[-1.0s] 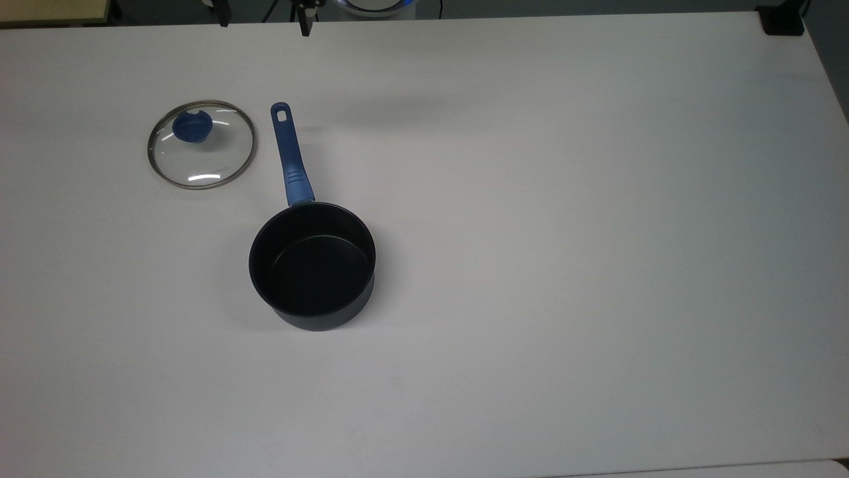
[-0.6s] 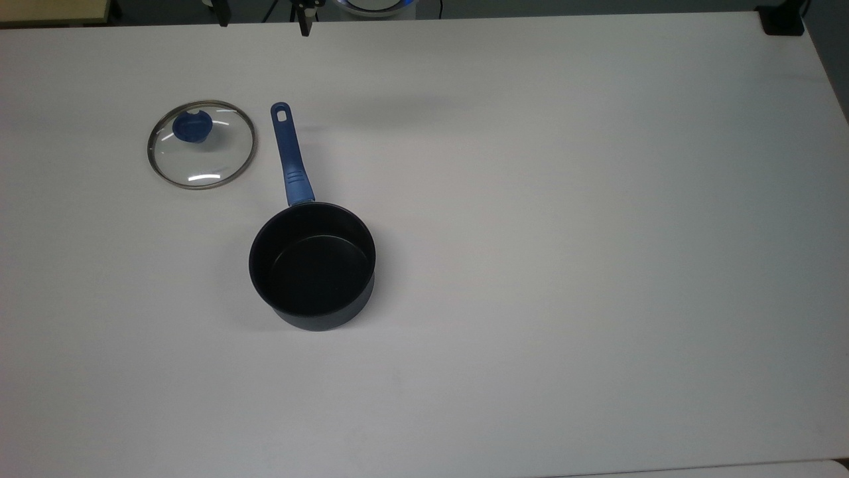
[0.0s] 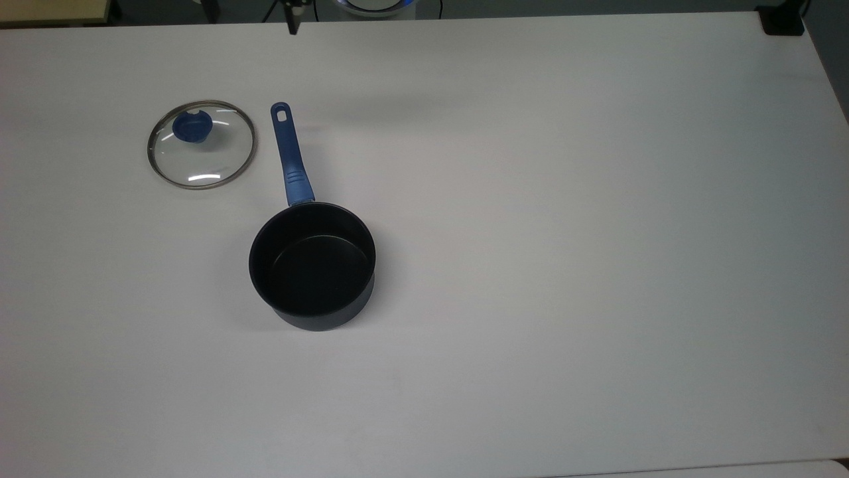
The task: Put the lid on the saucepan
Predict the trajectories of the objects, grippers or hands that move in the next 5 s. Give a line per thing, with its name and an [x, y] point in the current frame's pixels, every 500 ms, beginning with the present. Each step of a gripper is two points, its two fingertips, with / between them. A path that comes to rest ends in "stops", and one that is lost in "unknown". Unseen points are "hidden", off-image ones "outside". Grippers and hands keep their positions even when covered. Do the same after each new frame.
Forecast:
glass lid with blue knob: [202, 143] [202, 143] [202, 143] [202, 143] [202, 143] [202, 144] [205, 146] [179, 126] [200, 143] [258, 210] [295, 252]
gripper: [218, 20]/[291, 30] [155, 13]/[230, 7] [118, 45]/[185, 42] [145, 90]/[204, 88] [160, 120]/[217, 122] [169, 126]/[223, 128] [184, 132]/[222, 135] [141, 97]/[184, 103] [192, 114]/[231, 133] [239, 174]/[269, 201] [281, 219]/[310, 247]

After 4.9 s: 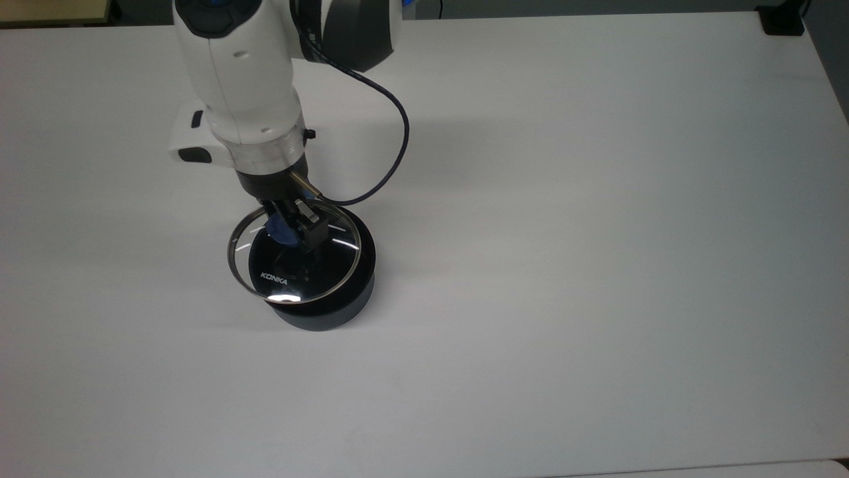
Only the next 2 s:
glass lid with blue knob: [293, 251] [310, 256] [317, 254] stops
gripper: [278, 218]/[307, 246] [293, 222]/[323, 250] [290, 216]/[331, 253] [262, 199]/[305, 240] [233, 82]/[283, 120]

